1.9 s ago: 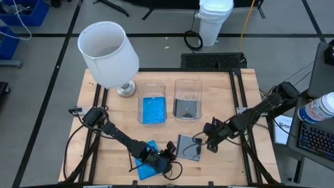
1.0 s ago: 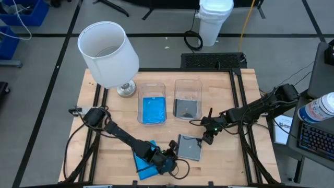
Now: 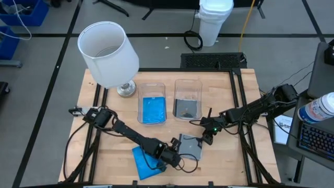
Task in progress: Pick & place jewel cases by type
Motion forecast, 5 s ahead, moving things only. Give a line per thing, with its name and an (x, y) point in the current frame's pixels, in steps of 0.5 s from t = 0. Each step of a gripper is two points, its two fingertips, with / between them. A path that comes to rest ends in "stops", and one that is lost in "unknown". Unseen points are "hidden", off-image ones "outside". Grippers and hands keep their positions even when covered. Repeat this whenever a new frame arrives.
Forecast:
grey jewel case: (190, 147) (192, 148) (195, 149) (198, 150) (199, 151) (197, 151) (194, 136) (190, 110) (189, 102) (188, 106) (187, 109)
robot's left gripper: (176, 155)/(176, 156) (178, 154)/(177, 154) (180, 153)/(180, 153) (182, 152)/(181, 153) (183, 152)/(182, 153) (179, 154)/(178, 155) (169, 164)/(168, 165) (160, 166)/(159, 167) (158, 163)/(157, 164) (158, 160)/(157, 161) (158, 160)/(157, 161)
robot's right gripper: (200, 140)/(202, 135) (202, 142)/(204, 137) (203, 144)/(204, 141) (203, 147)/(204, 145) (202, 146)/(202, 146) (201, 146)/(201, 146) (198, 148)/(198, 148) (196, 107)/(196, 107) (193, 97)/(193, 97) (189, 103)/(189, 103) (188, 106)/(188, 106)

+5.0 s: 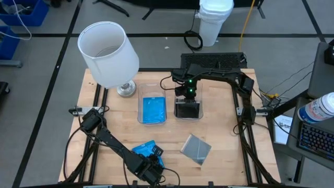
robot's left gripper: (158, 160)/(157, 161) (158, 160)/(157, 161) (158, 160)/(158, 161) (147, 156)/(146, 157) (135, 168)/(135, 169) (135, 163)/(134, 163) (133, 161)/(132, 162) (135, 160)/(135, 161) (135, 160)/(135, 161) (137, 164)/(137, 165) (138, 164)/(138, 164)
robot's right gripper: (188, 106)/(188, 106) (188, 102)/(188, 99) (191, 94)/(191, 88) (185, 119)/(184, 111) (188, 157)/(186, 151) (184, 153)/(184, 152) (177, 156)/(176, 155) stops

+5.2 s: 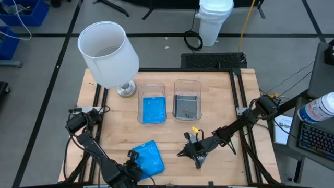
blue jewel case: (148, 160) (148, 160) (148, 160) (148, 159) (152, 158) (152, 158) (153, 157) (154, 156) stops
robot's left gripper: (136, 165)/(136, 166) (136, 166)/(136, 166) (135, 163)/(135, 163) (133, 161)/(132, 162) (137, 157)/(137, 158) (136, 159)/(136, 159) (139, 159)/(139, 160) (142, 157)/(142, 157) (145, 163)/(145, 164) (149, 158)/(148, 158) (151, 156)/(151, 157)
robot's right gripper: (177, 156)/(177, 155) (177, 156)/(177, 155) (177, 156)/(177, 155) (177, 156)/(177, 155) (177, 156)/(177, 155) (177, 156)/(177, 155) (177, 156)/(177, 155) (177, 155)/(177, 155) (178, 148)/(178, 148) (179, 152)/(179, 152) (179, 160)/(178, 157)

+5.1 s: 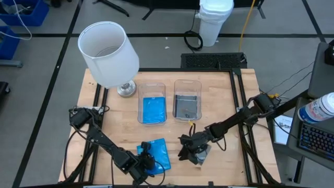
grey jewel case: (196, 149) (196, 149) (196, 149) (195, 148) (194, 148) (194, 147) (193, 146) (190, 149) (188, 150) (195, 146) (204, 138)
robot's right gripper: (178, 160)/(178, 157) (170, 166)/(172, 163) (172, 159)/(175, 156) (170, 157)/(173, 152) (178, 156)/(180, 151) (178, 159)/(179, 155) (176, 165)/(178, 161) (172, 170)/(174, 165) (177, 164)/(178, 159) (188, 153)/(190, 149) (186, 148)/(188, 143)

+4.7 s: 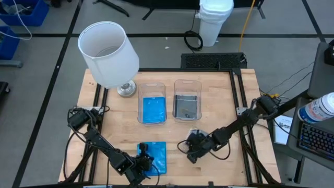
grey jewel case: (199, 143) (207, 134) stops
robot's left gripper: (150, 157)/(150, 157) (150, 157)/(150, 157) (150, 157)/(150, 157) (151, 157)/(151, 158) (151, 157)/(151, 158) (149, 167)/(149, 168) (141, 168)/(141, 168) (140, 165)/(140, 165) (140, 164)/(140, 164) (140, 160)/(140, 161) (142, 161)/(142, 162)
robot's right gripper: (193, 147)/(196, 143) (178, 158)/(179, 152) (169, 171)/(170, 166) (164, 166)/(166, 162) (164, 166)/(165, 162) (166, 163)/(167, 158) (168, 166)/(169, 160) (173, 165)/(173, 159) (173, 164)/(174, 159) (173, 165)/(174, 160) (171, 166)/(172, 161)

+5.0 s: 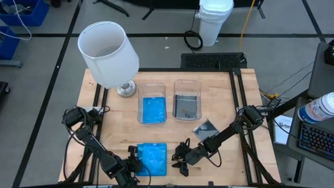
robot's left gripper: (142, 161)/(142, 162) (141, 165)/(141, 166) (146, 169)/(146, 170) (148, 169)/(148, 169) stops
robot's right gripper: (171, 166)/(172, 161) (171, 166)/(172, 161) (171, 166)/(172, 160) (172, 161)/(173, 156) (167, 151)/(169, 147) (170, 146)/(172, 143) (175, 144)/(177, 141) (170, 143)/(173, 140) (168, 146)/(169, 142) (165, 147)/(166, 143) (168, 153)/(169, 149)

